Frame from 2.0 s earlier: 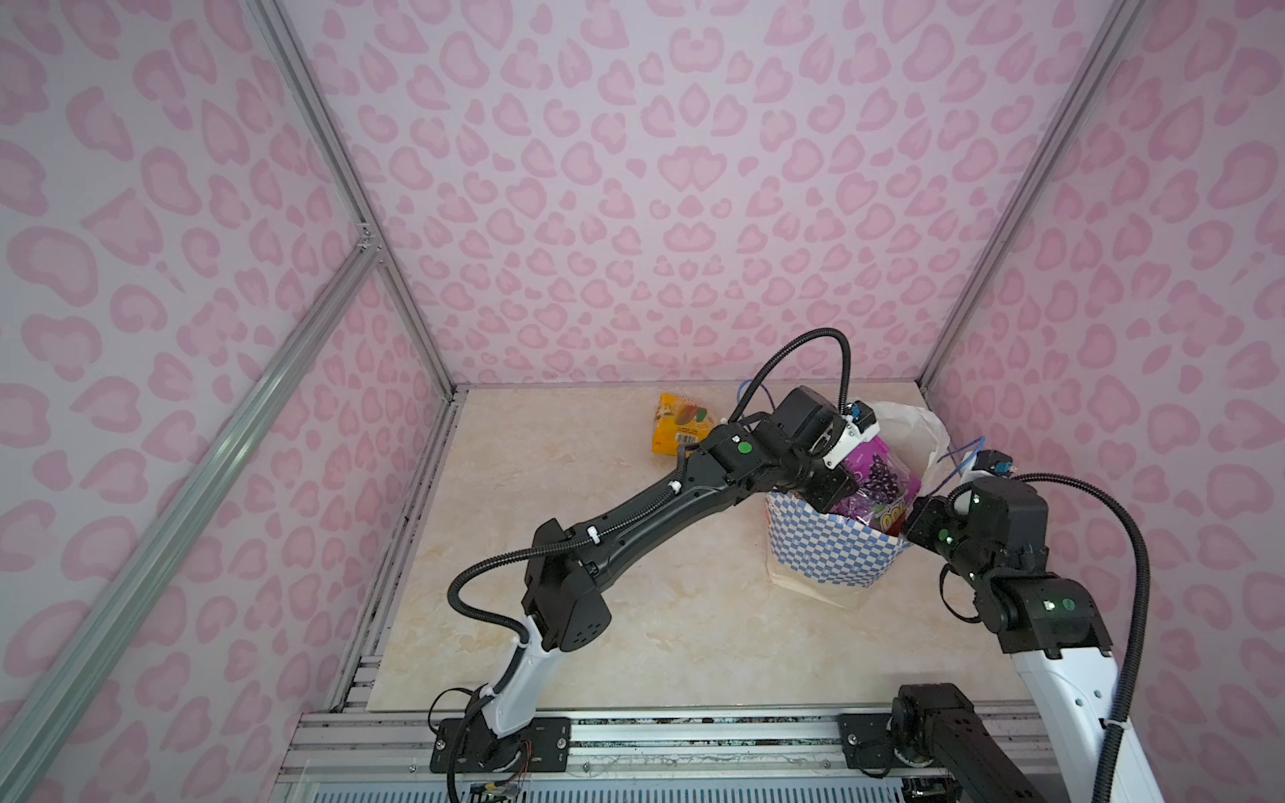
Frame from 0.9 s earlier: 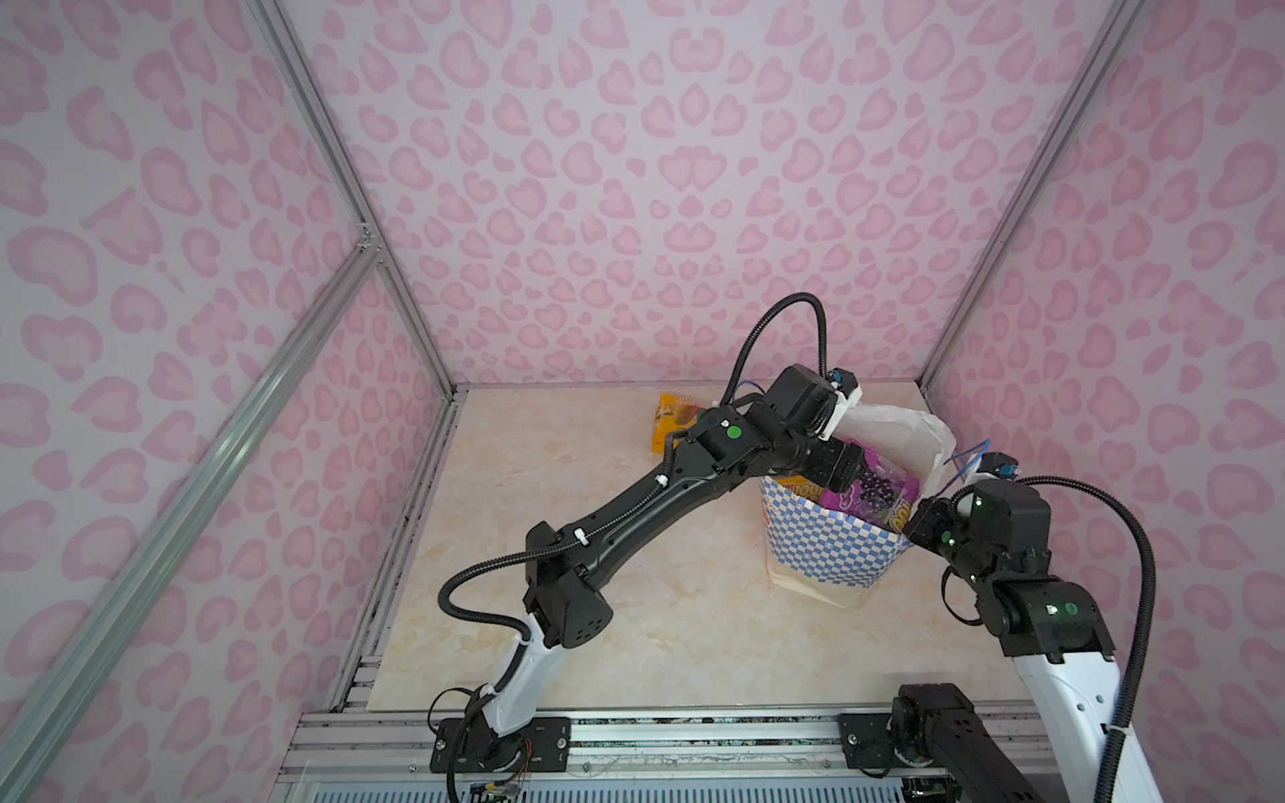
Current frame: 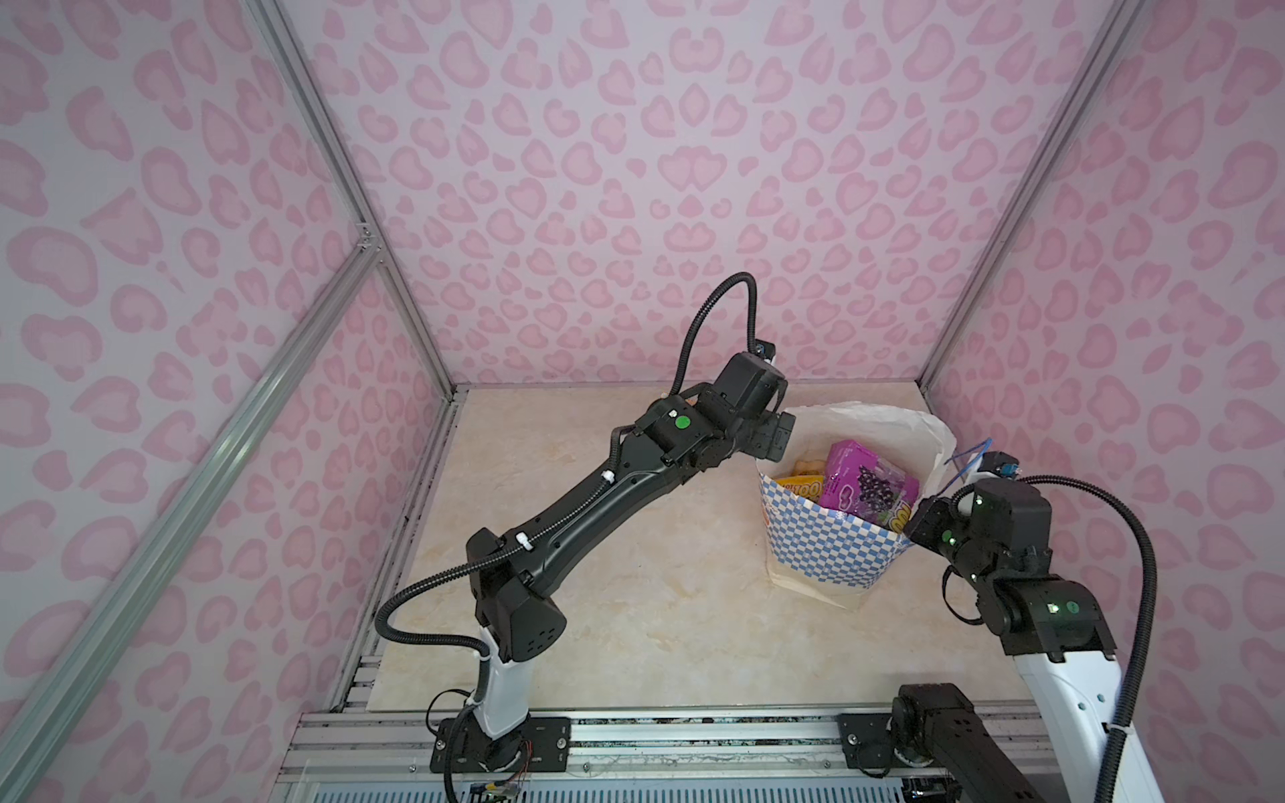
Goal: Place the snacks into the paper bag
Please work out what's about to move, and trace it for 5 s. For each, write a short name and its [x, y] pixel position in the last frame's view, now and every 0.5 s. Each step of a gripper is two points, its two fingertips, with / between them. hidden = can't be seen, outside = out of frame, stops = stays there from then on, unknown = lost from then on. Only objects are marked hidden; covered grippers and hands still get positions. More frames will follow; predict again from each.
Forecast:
blue checkered paper bag: [849, 504] [849, 504] [847, 504] [821, 501] [768, 510] [708, 524] [707, 526] [707, 524] [712, 513] [718, 510] [722, 522]
purple snack pouch: [867, 488] [867, 488] [867, 488] [834, 484] [801, 470] hidden hidden hidden hidden hidden [785, 458]
robot's left gripper: [728, 406]/[782, 426] [732, 402]/[787, 420] [720, 399]/[769, 406] [784, 413]/[785, 413] [749, 392]/[750, 392] [732, 402]/[733, 403] [727, 400]/[729, 400] [727, 409]/[728, 409] [710, 411]/[736, 416] [645, 500]/[689, 501] [644, 531]/[682, 514]
robot's right gripper: [921, 502]/[923, 503] [922, 502]/[924, 503] [922, 503]/[924, 503] [902, 482]/[904, 483] [875, 467]/[877, 467] [890, 447]/[914, 457] [856, 459]/[905, 481] [821, 418]/[862, 443] [779, 428]/[818, 451] [769, 443]/[801, 462] [769, 476]/[795, 493]

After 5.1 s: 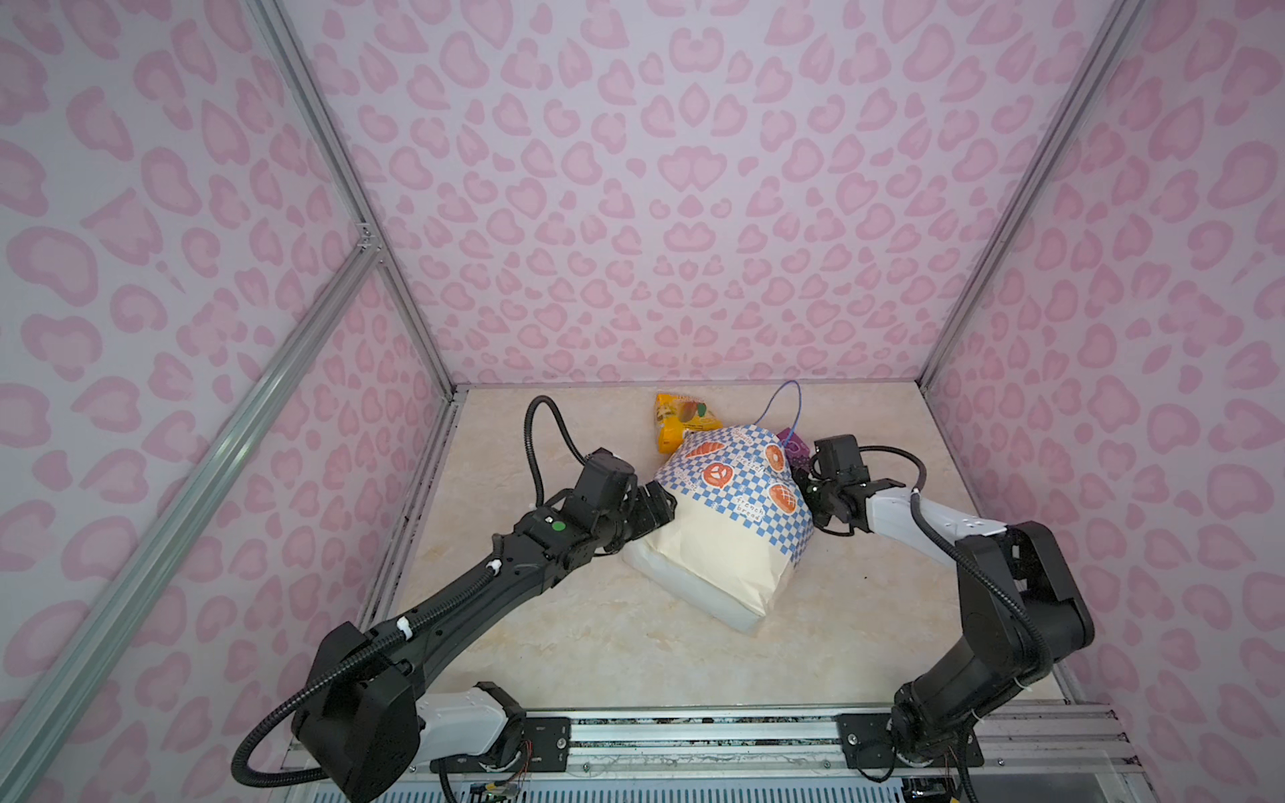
blue checkered paper bag: [723, 524] [650, 550] [655, 552] [655, 552] [654, 553] [652, 554] [644, 557] [610, 576] [597, 585] stops
purple snack pouch: [785, 458] [793, 540] [795, 540] [797, 540] [794, 529] [786, 510] [745, 513] [695, 524] [692, 529] [703, 529] [712, 522]
robot's left gripper: [637, 521]/[674, 500] [593, 438]/[630, 418] [665, 430]/[717, 439] [741, 432]/[783, 451] [735, 453]/[735, 453] [721, 459]/[721, 459] [712, 460]/[712, 460] [713, 467]/[713, 467] [697, 468]/[697, 468] stops
robot's right gripper: [765, 488]/[792, 506] [697, 509]/[735, 530] [781, 485]/[829, 502] [848, 516]/[894, 545] [807, 529]/[826, 544] [801, 491]/[803, 492] [746, 480]/[747, 482] [665, 508]/[669, 509] [670, 510]/[701, 513] [713, 496]/[741, 500] [740, 491]/[758, 498]

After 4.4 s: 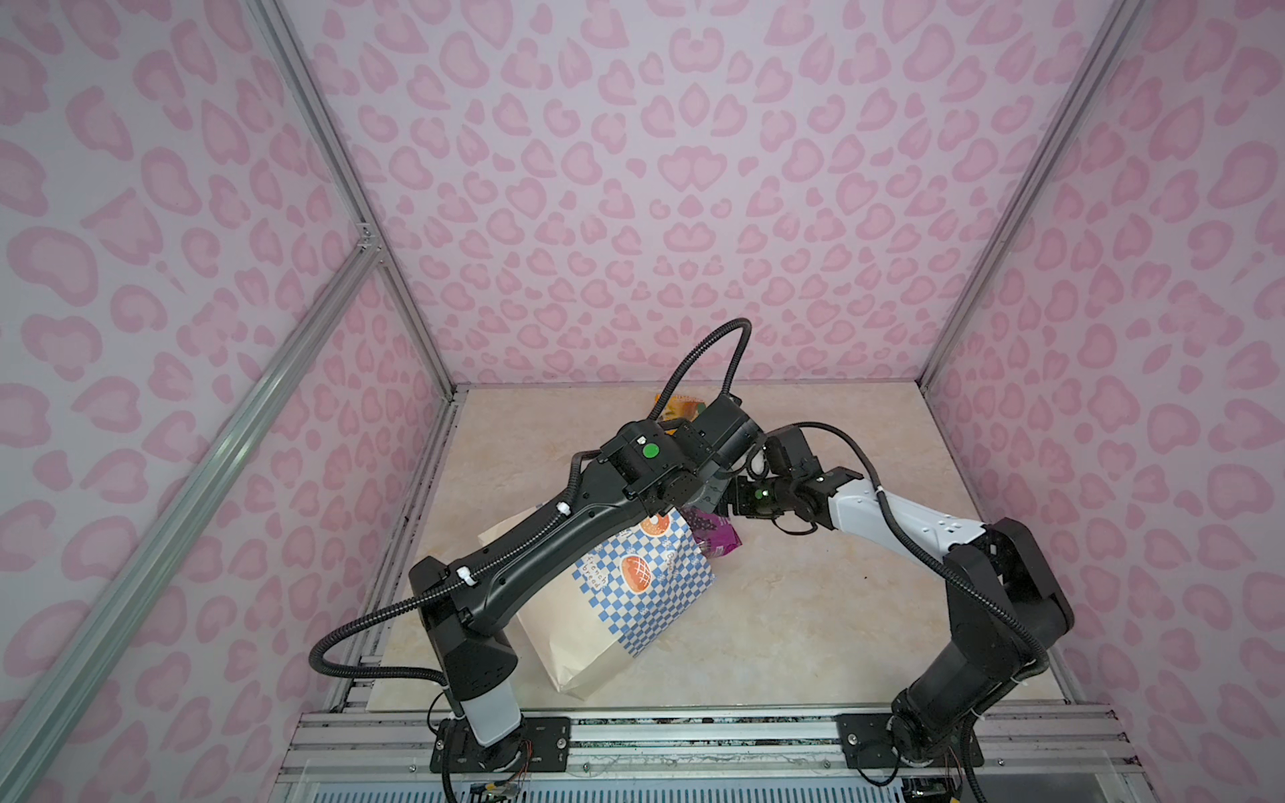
blue checkered paper bag: [598, 586] [598, 586] [598, 586] [598, 586] [598, 586] [598, 586] [598, 586] [598, 586] [624, 551] [668, 487] [647, 491]
purple snack pouch: [701, 530] [710, 523] [719, 517] [729, 510] [793, 498] stops
robot's left gripper: [693, 468]/[693, 468] [692, 468]/[692, 468] [690, 470]/[690, 470] [686, 471]/[686, 471] [686, 477]/[686, 477] [682, 479]/[682, 479] [679, 480]/[679, 480] [677, 480]/[677, 480] [651, 460]/[651, 460] [611, 430]/[611, 430] [581, 444]/[581, 444]
robot's right gripper: [702, 501]/[734, 503] [733, 494]/[749, 500] [702, 493]/[733, 500] [742, 475]/[744, 476] [818, 476]/[831, 484] [723, 480]/[759, 483] [695, 526]/[722, 533] [689, 511]/[694, 513] [699, 452]/[699, 452] [715, 379]/[716, 380] [701, 396]/[702, 396]

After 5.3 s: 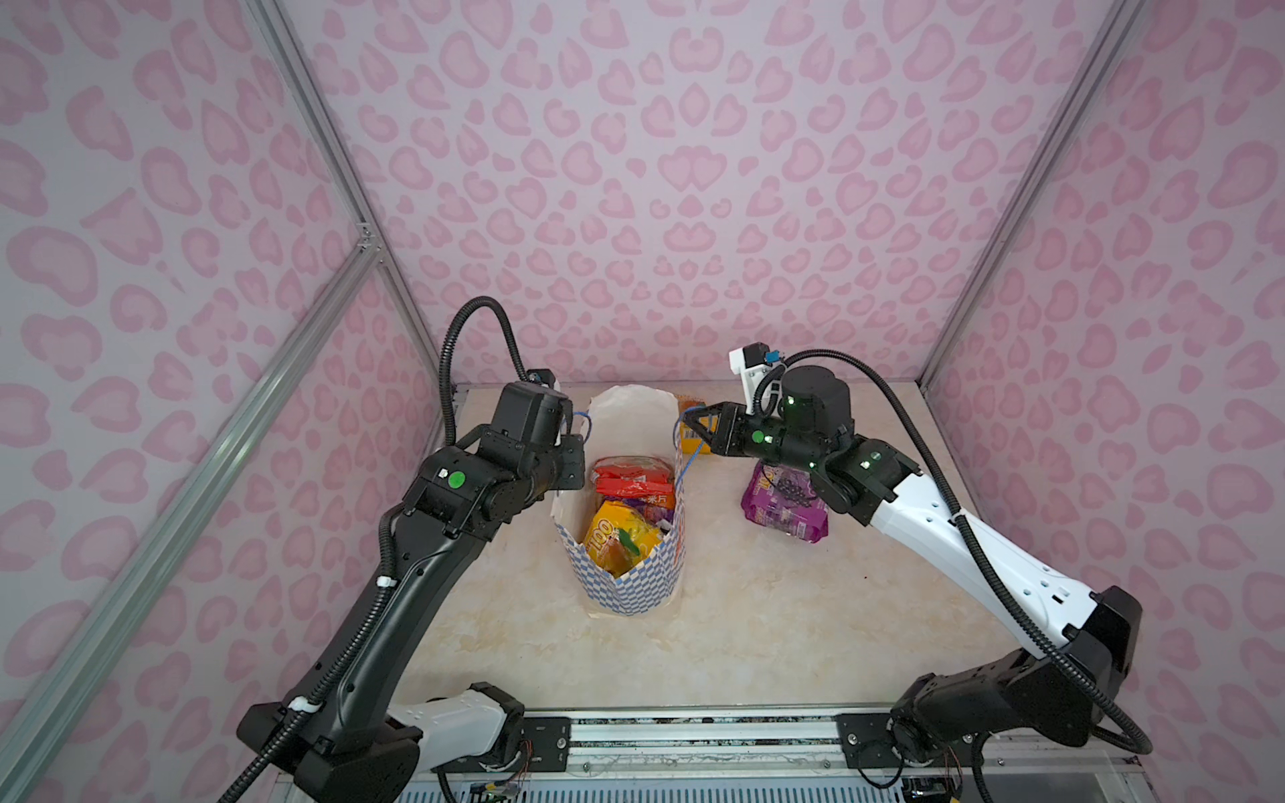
purple snack pouch: [789, 498] [789, 498] [791, 498] [805, 505] [818, 512] [821, 516] [819, 515] [809, 509] [811, 507] [820, 501] [812, 457]
robot's left gripper: [564, 452]/[564, 452] [570, 452]/[570, 452] [576, 454]/[576, 454] [579, 459]/[579, 459] [582, 468]/[582, 468] stops
robot's right gripper: [687, 415]/[691, 416] [818, 405]/[868, 423] [813, 501]/[837, 518] [836, 447]/[838, 448] [847, 376]/[849, 376] [850, 456]/[893, 486] [832, 503]/[866, 538] [812, 502]/[837, 532] [820, 502]/[827, 511] [833, 494]/[837, 499] [831, 466]/[836, 469]

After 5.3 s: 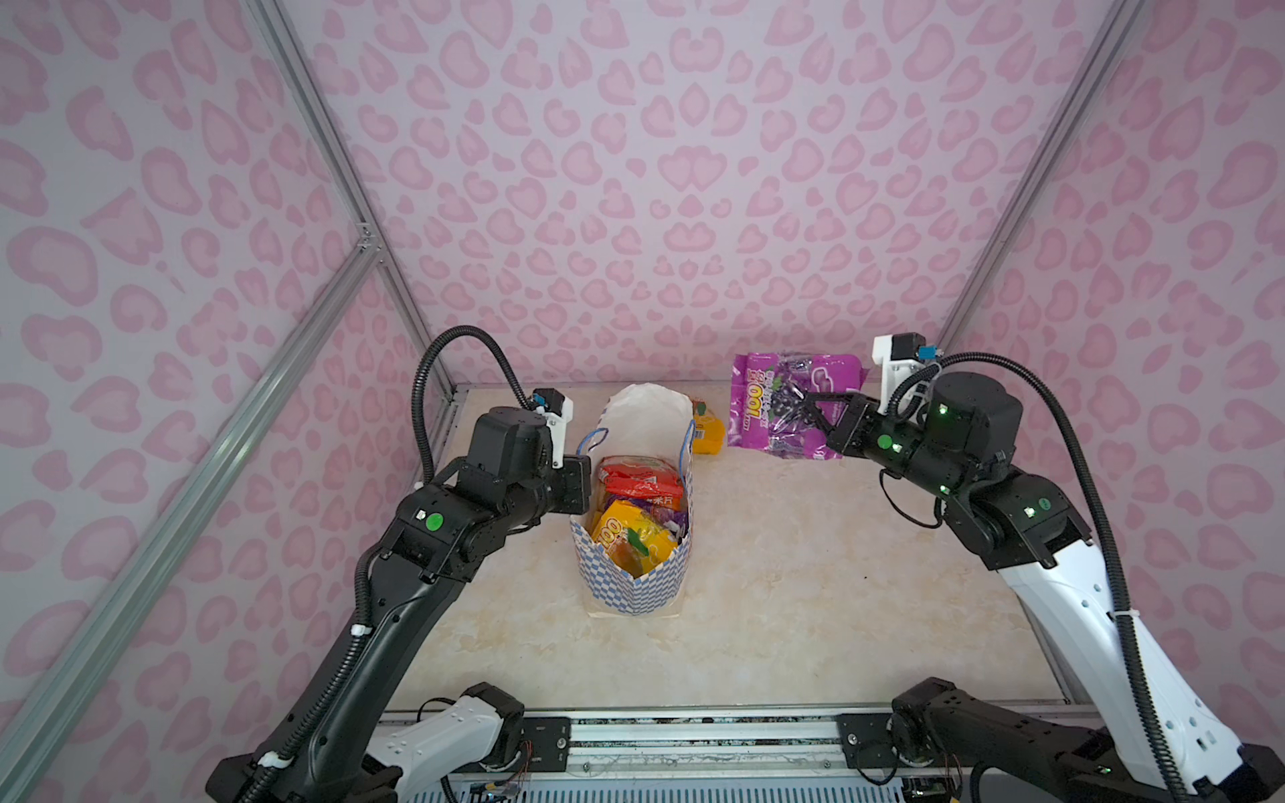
purple snack pouch: [793, 406] [729, 426] [666, 446] [635, 458] stops
yellow snack pouch: [689, 426] [689, 426] [689, 426] [689, 426] hidden [689, 426] [689, 426] [686, 427] [681, 430] [711, 438] [755, 452]
robot's left gripper: [589, 469]/[589, 469] [583, 468]/[583, 468] [579, 470]/[579, 470] [578, 470]/[578, 470] [572, 468]/[572, 468] [558, 471]/[558, 471] [563, 467]/[563, 467] [569, 467]/[569, 467] stops
robot's right gripper: [807, 397]/[812, 398] [662, 384]/[667, 383] [654, 444]/[659, 443] [622, 441]/[662, 431] [643, 409]/[706, 386] [768, 415]/[815, 427] [701, 402]/[733, 416] [671, 421]/[698, 433] [681, 427]/[686, 429] [716, 431]/[719, 433] [761, 446]/[764, 448]

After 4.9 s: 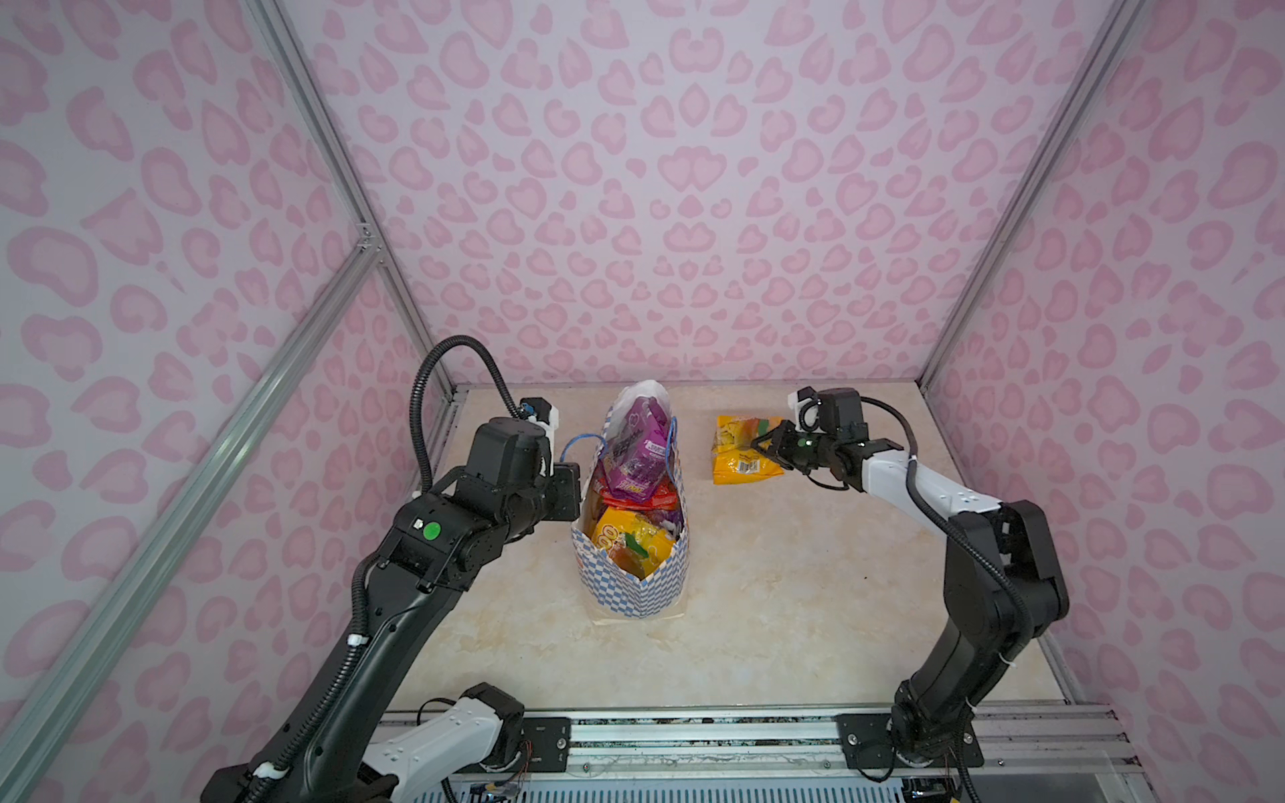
yellow snack pouch: [749, 450] [779, 464] [791, 450] [713, 407] [617, 423] [623, 479] [624, 521] [620, 523] [624, 518] [623, 518] [606, 524]
robot's right gripper: [752, 443]/[755, 445] [785, 460]/[788, 462] [797, 448]/[801, 449] [734, 404]/[739, 403] [635, 424]/[640, 421] [639, 478]/[644, 475] [635, 509]/[639, 506] [600, 522]/[636, 481] [649, 437]/[710, 410] [632, 435]/[653, 430] [646, 416]/[647, 416]

